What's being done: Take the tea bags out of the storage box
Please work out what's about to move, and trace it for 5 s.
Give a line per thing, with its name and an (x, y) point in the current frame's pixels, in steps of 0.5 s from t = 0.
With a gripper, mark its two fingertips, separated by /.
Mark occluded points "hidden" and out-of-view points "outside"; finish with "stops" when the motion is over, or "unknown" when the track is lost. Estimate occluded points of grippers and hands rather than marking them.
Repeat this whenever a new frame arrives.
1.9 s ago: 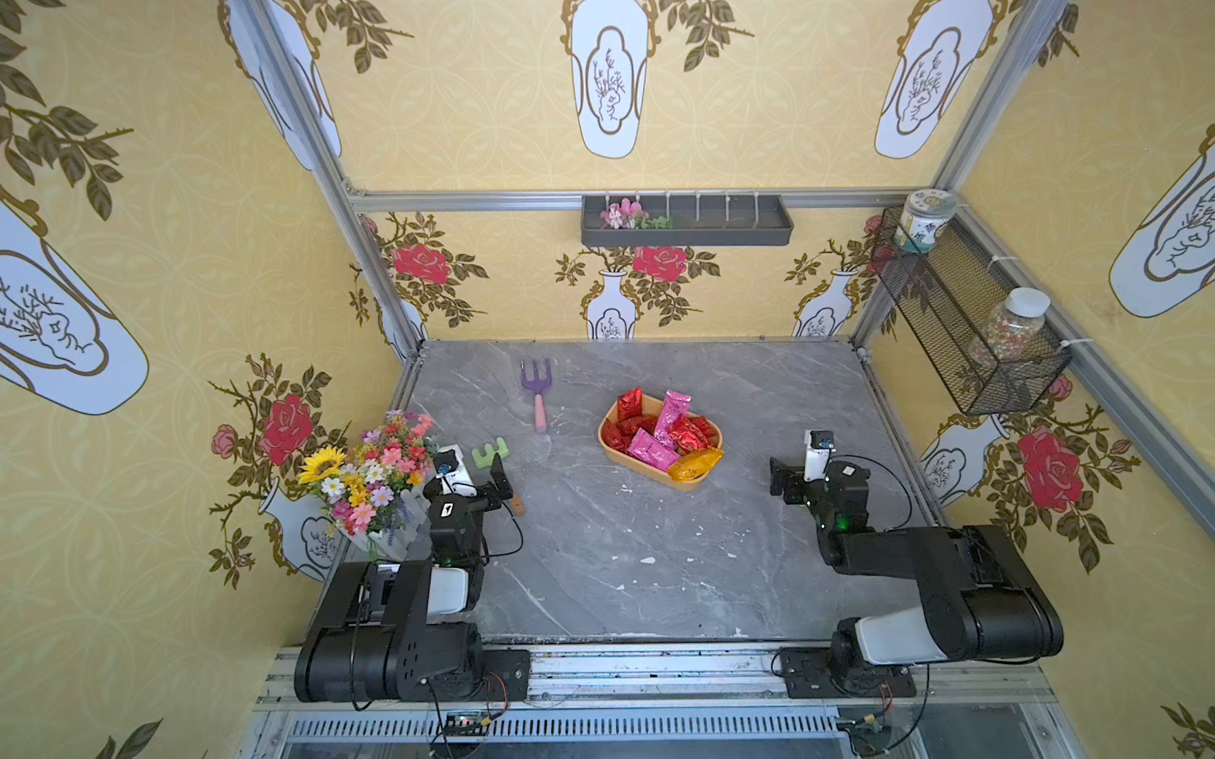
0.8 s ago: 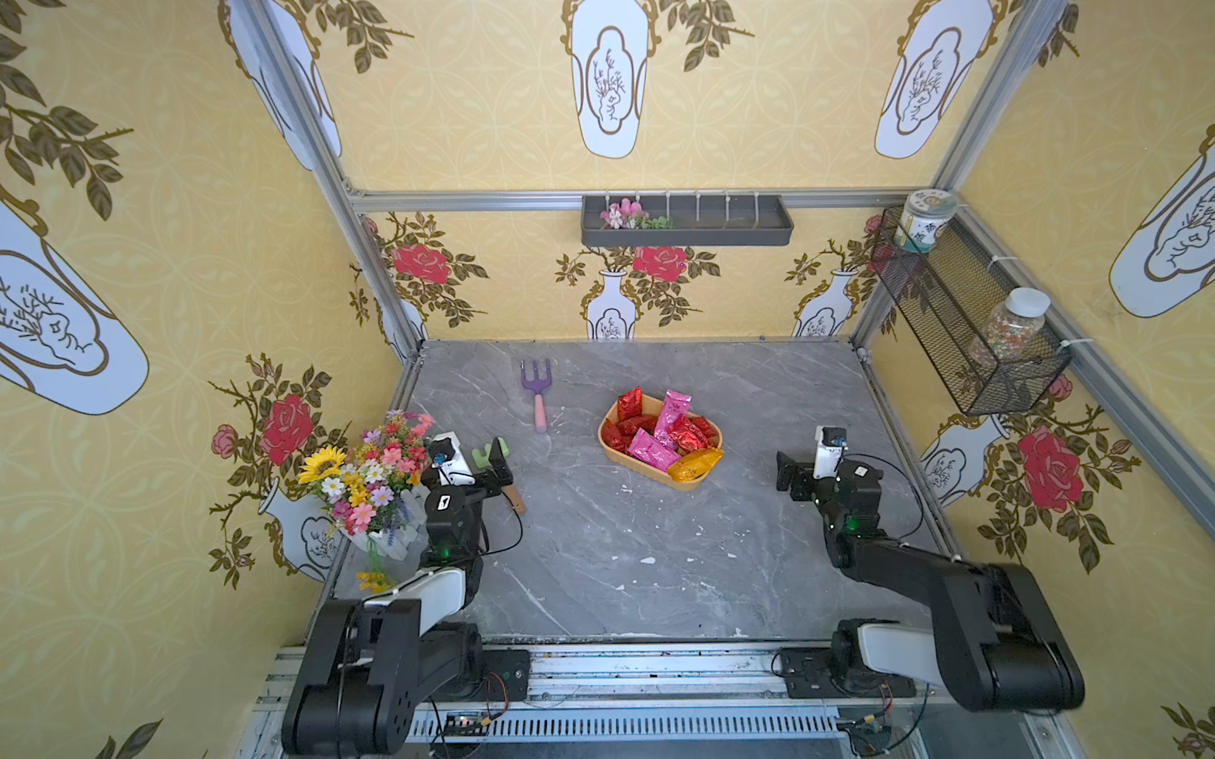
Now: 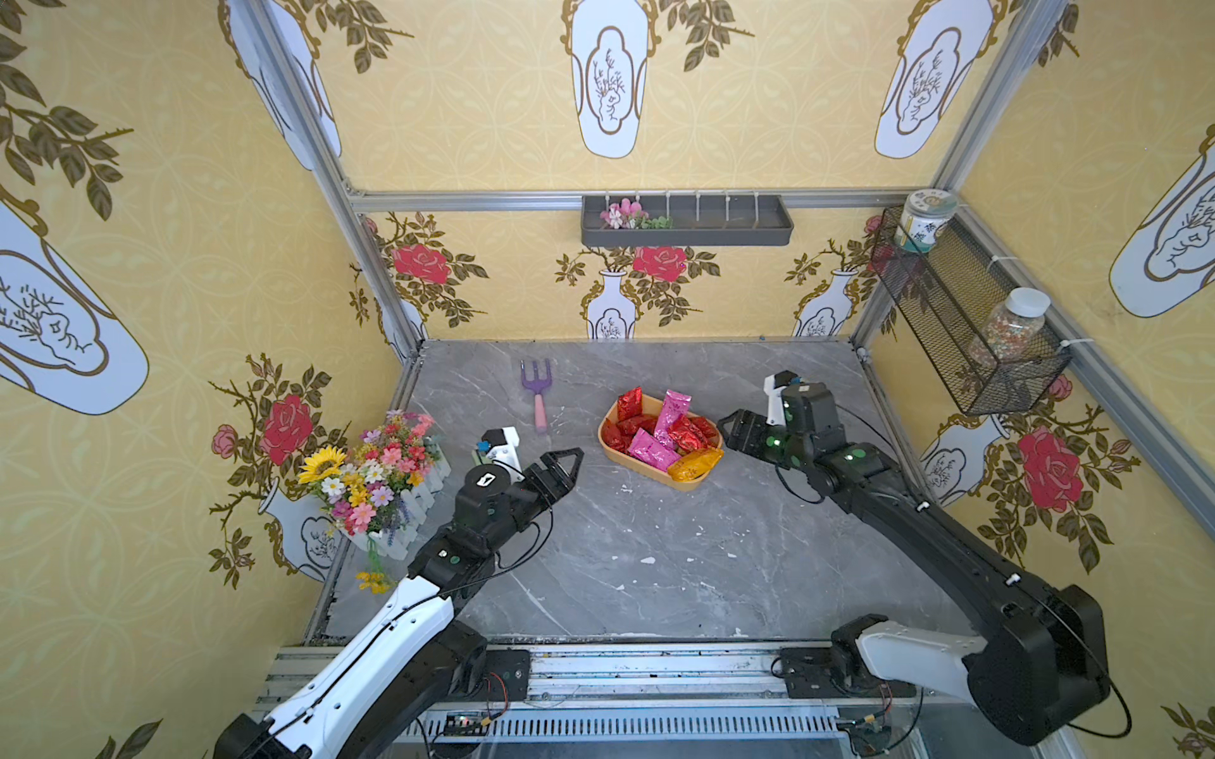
yellow tea bag: (695, 465) (695, 465) (695, 465) (695, 465) (692, 465) (691, 448) (655, 470) (582, 524) (560, 541) stops
robot's left gripper: (557, 468)/(580, 450) (585, 502)/(607, 481) (588, 510)/(610, 487) (588, 513)/(609, 490) (588, 516)/(609, 492) (592, 505)/(612, 482) (578, 463)/(597, 438) (533, 465)/(552, 435) (522, 494)/(542, 462) stops
robot's right gripper: (722, 423)/(751, 434) (718, 446)/(741, 457) (717, 449)/(733, 460) (717, 450)/(726, 457) (716, 450)/(720, 452) (718, 435)/(720, 436) (688, 437)/(689, 438) (596, 492)/(598, 492) (564, 510)/(565, 510) (566, 510)/(569, 510) (573, 492)/(594, 485)

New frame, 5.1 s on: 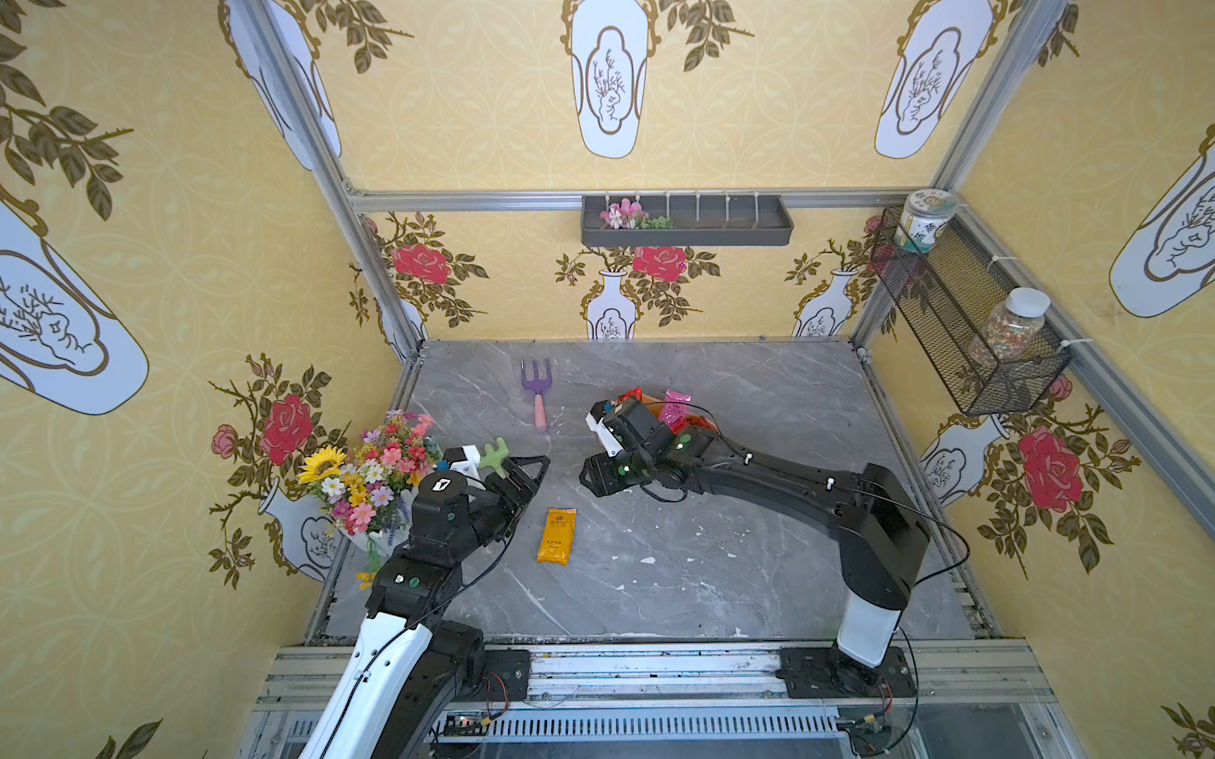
red tea bag: (702, 431) (702, 431) (702, 431) (702, 431) (702, 429) (699, 418) (701, 404) (663, 460) (622, 508) (607, 528) (601, 540)
robot's left gripper: (528, 492)/(547, 460) (582, 497)/(604, 475) (595, 498)/(616, 476) (592, 508)/(613, 484) (594, 509)/(615, 485) (596, 498)/(616, 474) (586, 473)/(608, 449) (562, 481)/(586, 454) (550, 499)/(573, 470) stops
robot's right gripper: (580, 480)/(604, 471) (683, 431)/(702, 429) (696, 428)/(712, 424) (698, 425)/(708, 422) (703, 422)/(705, 421) (708, 410)/(709, 410) (722, 405)/(724, 404) (674, 463)/(675, 463) (638, 508)/(639, 508) (626, 527)/(627, 527) (624, 540)/(625, 540)

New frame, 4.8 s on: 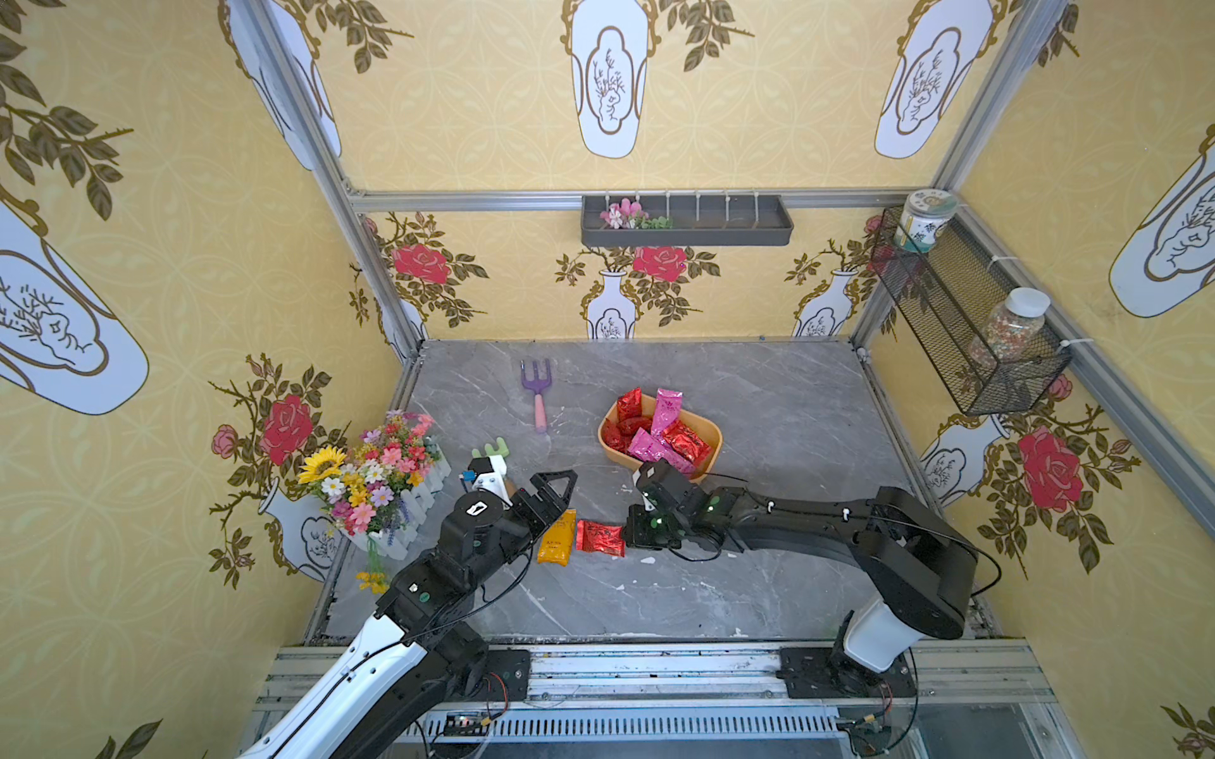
robot's left gripper: (550, 503)/(575, 474) (551, 504)/(576, 475) (561, 469)/(590, 443) (579, 446)/(609, 423) (556, 459)/(577, 432) (552, 471)/(571, 443) (552, 471)/(571, 444) (553, 478)/(571, 451) (553, 479)/(571, 452) (554, 475)/(572, 449) (572, 477)/(590, 453)
robot's right gripper: (622, 536)/(624, 536) (613, 533)/(636, 535) (644, 480)/(665, 478) (674, 441)/(690, 440) (615, 438)/(627, 436) (596, 441)/(609, 436) (600, 431)/(613, 425) (604, 437)/(615, 431) (611, 432)/(612, 432) (614, 419)/(615, 419) (639, 418)/(641, 417)

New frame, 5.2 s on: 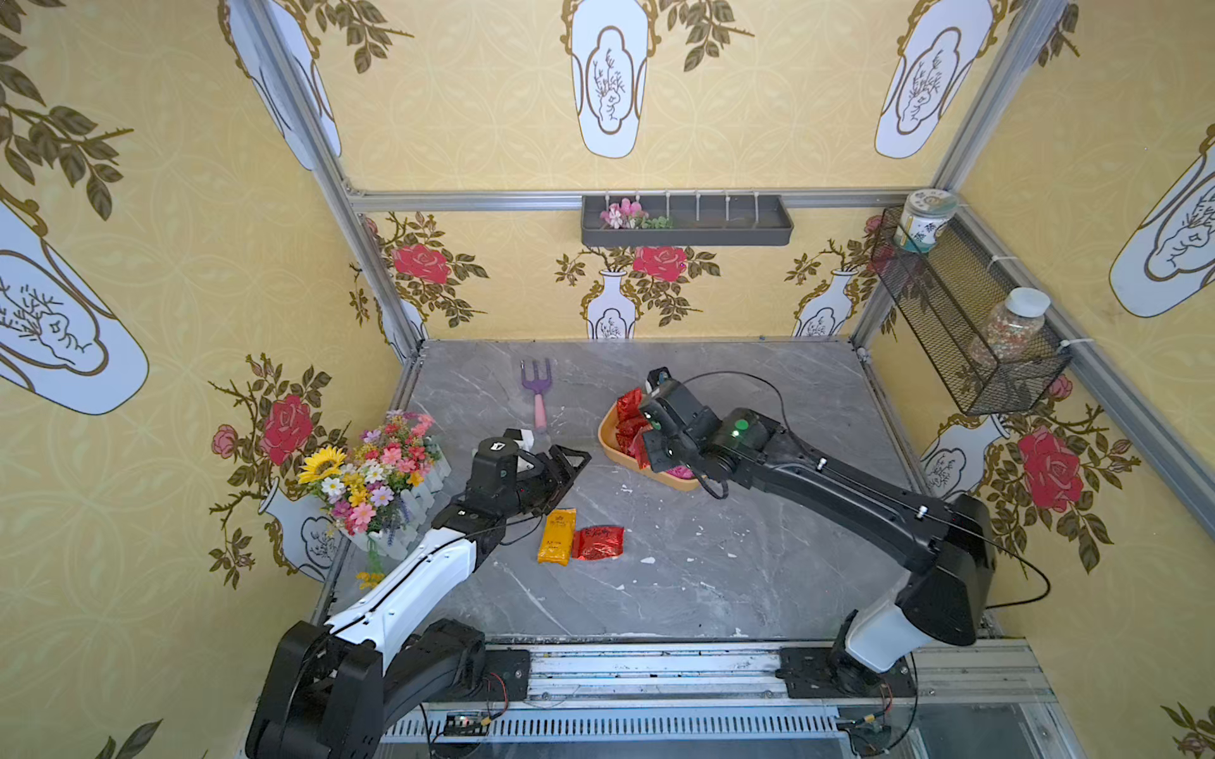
red tea bag: (642, 452) (659, 500) (654, 518) (645, 533) stops
robot's left gripper: (572, 481)/(590, 456) (572, 493)/(589, 468) (574, 491)/(590, 465) (574, 491)/(591, 465) (574, 491)/(591, 464) (597, 485)/(616, 462) (598, 510)/(619, 490) (585, 523)/(606, 500) stops
robot's right gripper: (659, 436)/(660, 436) (679, 493)/(680, 493) (670, 516)/(672, 516) (661, 529)/(662, 529) (660, 532)/(682, 534) (701, 464)/(736, 470) (683, 420)/(710, 425) (689, 399)/(704, 405) (681, 394)/(693, 400) (675, 391)/(684, 397) (676, 396)/(679, 399)

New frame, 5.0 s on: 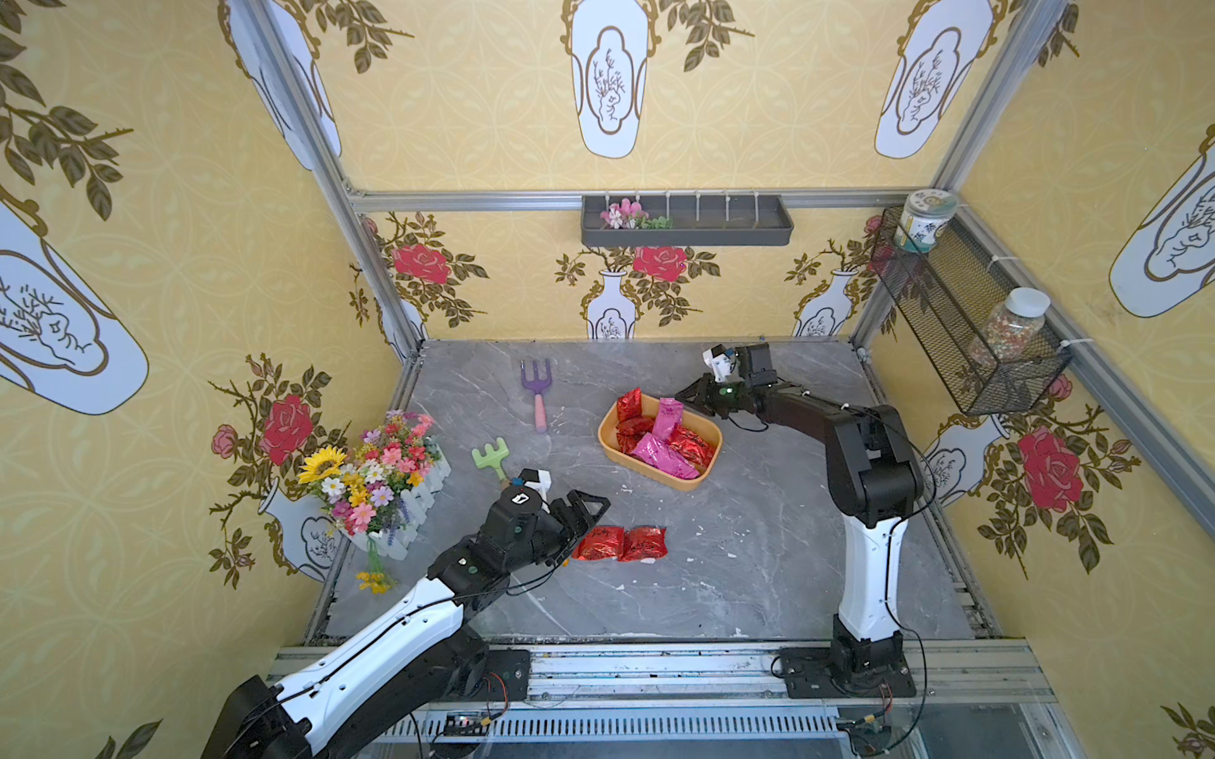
pink tea bag: (666, 421) (666, 414) (668, 401) (680, 398) (692, 456) (703, 514) (700, 536) (689, 540) stops
robot's left gripper: (587, 527)/(609, 503) (588, 527)/(609, 502) (591, 523)/(612, 499) (602, 501)/(622, 477) (631, 478)/(648, 454) (627, 489)/(641, 464) (622, 495)/(635, 470) (619, 497)/(632, 472) (619, 498)/(632, 472) (601, 509)/(614, 485) (586, 523)/(600, 497)
robot's right gripper: (676, 396)/(678, 399) (677, 384)/(678, 385) (681, 364)/(682, 365) (700, 362)/(701, 363) (722, 434)/(723, 434) (724, 494)/(725, 495) (726, 506)/(728, 507) (713, 514)/(718, 516) (717, 480)/(747, 491) (663, 441)/(691, 435) (629, 427)/(648, 418)

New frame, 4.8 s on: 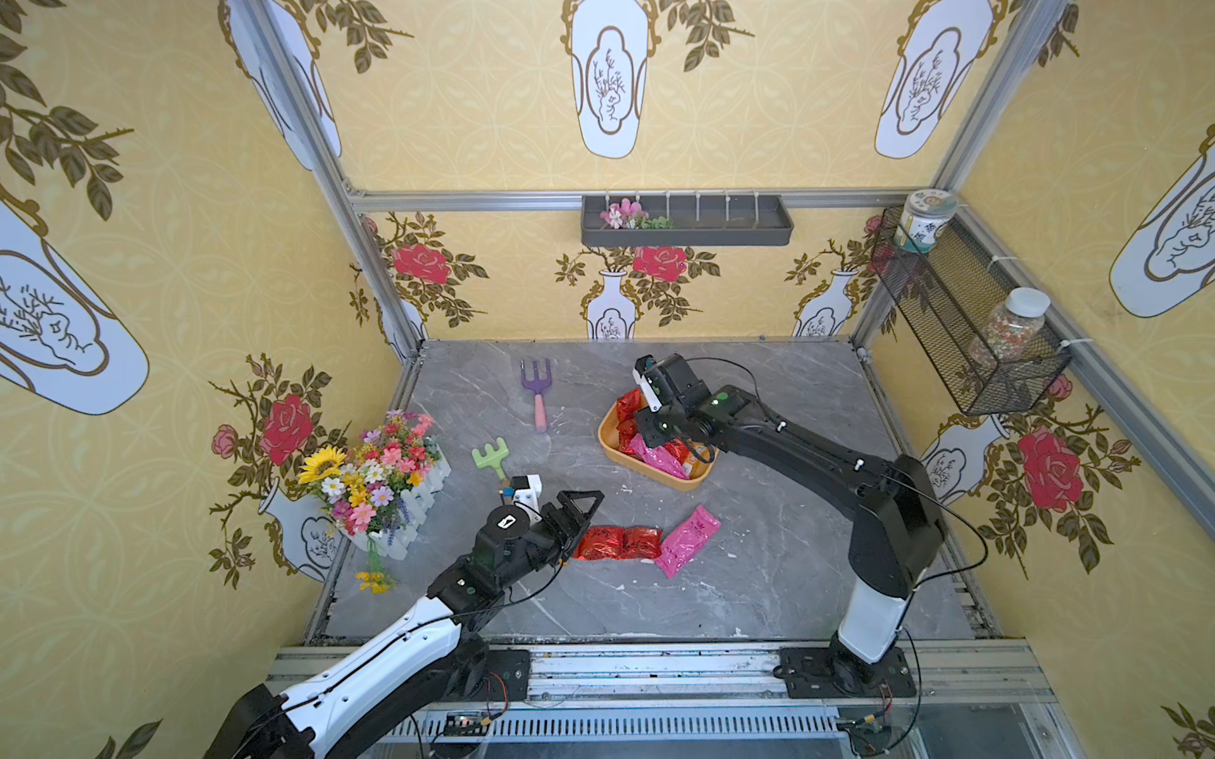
pink tea bag: (655, 455) (659, 457) (662, 457) (670, 456) (713, 439) (757, 441) (761, 469) (748, 498) (750, 512) (753, 520) (754, 522)
robot's left gripper: (588, 521)/(602, 495) (585, 525)/(599, 498) (585, 525)/(600, 499) (588, 522)/(603, 495) (601, 503)/(617, 477) (645, 460)/(660, 435) (655, 468)/(667, 442) (644, 480)/(654, 454) (642, 480)/(651, 454) (625, 474)/(633, 448) (576, 476)/(594, 449)
robot's right gripper: (638, 426)/(658, 417) (630, 438)/(647, 426) (636, 439)/(642, 434) (647, 426)/(648, 425) (696, 399)/(697, 398) (788, 402)/(789, 402) (782, 446)/(783, 447) (771, 473)/(772, 474) (775, 478)/(792, 498) (779, 453)/(804, 474) (668, 402)/(705, 400)

